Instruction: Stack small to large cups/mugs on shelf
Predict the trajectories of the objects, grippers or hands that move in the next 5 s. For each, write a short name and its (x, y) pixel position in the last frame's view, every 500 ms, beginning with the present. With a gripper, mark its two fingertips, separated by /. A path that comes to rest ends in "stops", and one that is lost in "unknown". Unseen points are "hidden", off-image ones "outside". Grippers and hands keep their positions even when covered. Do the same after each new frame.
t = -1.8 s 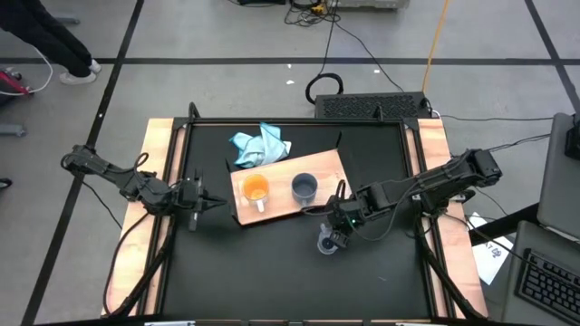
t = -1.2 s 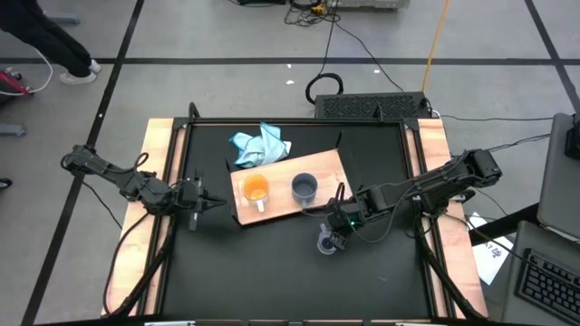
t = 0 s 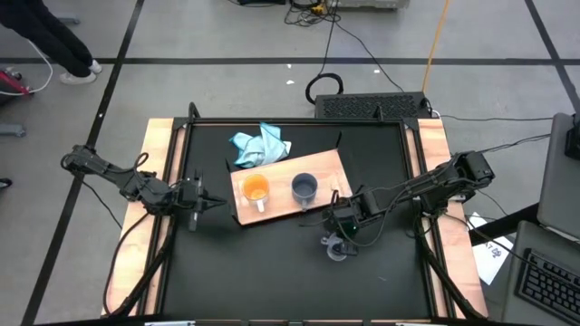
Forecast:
small clear glass mug: (336, 248) (340, 250) (343, 252) stops
right gripper: (336, 251)/(332, 236) (338, 254)/(333, 240) (340, 257)/(335, 244) (343, 260)/(336, 248) (343, 257)/(338, 244) (343, 254)/(339, 240) (343, 254)/(339, 240) (343, 254)/(339, 241) (343, 254)/(339, 242) stops

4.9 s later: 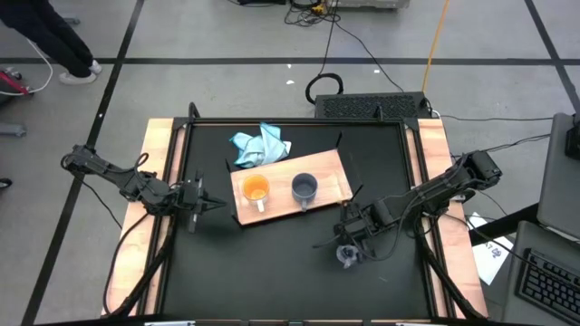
small clear glass mug: (347, 254) (349, 251) (344, 248) (346, 250) (347, 253) (346, 254) (344, 253) (344, 253) (345, 254) (345, 252) (342, 241)
right gripper: (344, 254)/(341, 245) (344, 251)/(341, 244) (340, 249)/(337, 243) (341, 251)/(338, 245) (342, 254)/(339, 248) (343, 254)/(340, 248) (343, 254)/(340, 248) (343, 254)/(340, 248) (344, 254)/(341, 248) (344, 253)/(341, 246) (341, 241)/(338, 235)

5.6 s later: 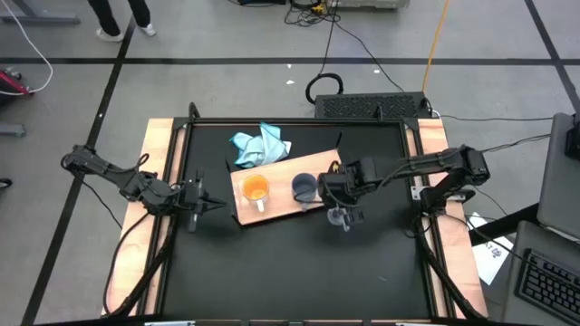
small clear glass mug: (338, 216) (333, 204) (336, 186) (335, 179) (332, 181) stops
right gripper: (337, 215)/(334, 208) (333, 201)/(331, 195) (337, 182)/(335, 176) (336, 176)/(334, 169) (333, 177)/(331, 171) stops

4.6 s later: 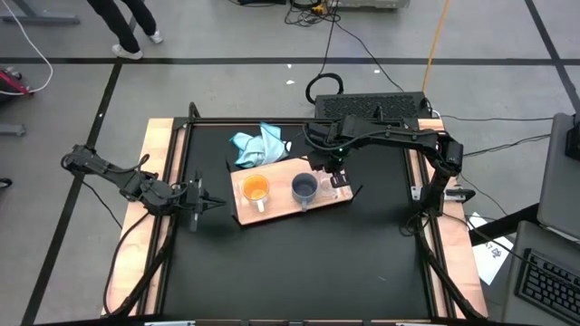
left gripper: (227, 202)/(227, 204) (227, 202)/(227, 204) (227, 203)/(227, 205) (227, 203)/(227, 205) (228, 204)/(228, 206) (229, 204)/(229, 206) (230, 204)/(230, 206) (231, 203)/(231, 205) (230, 200)/(230, 201) (225, 193)/(225, 194) (213, 183)/(213, 185)
right gripper: (331, 179)/(329, 174) (330, 180)/(328, 174) (329, 180)/(327, 174) (329, 181)/(327, 173) (329, 182)/(326, 171) (329, 181)/(326, 170) (332, 178)/(329, 167) (343, 181)/(339, 170) (354, 190)/(350, 181) (355, 189)/(353, 184) (365, 186)/(365, 183)

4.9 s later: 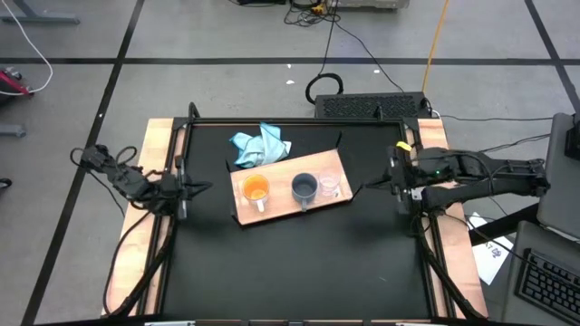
left gripper: (213, 184)/(213, 186) (211, 179)/(211, 181) (208, 175)/(208, 177) (208, 181)/(208, 182) (208, 187)/(208, 188) (212, 189)/(212, 191) (216, 192)/(216, 194) (219, 194)/(219, 196) (221, 195)/(221, 197) stops

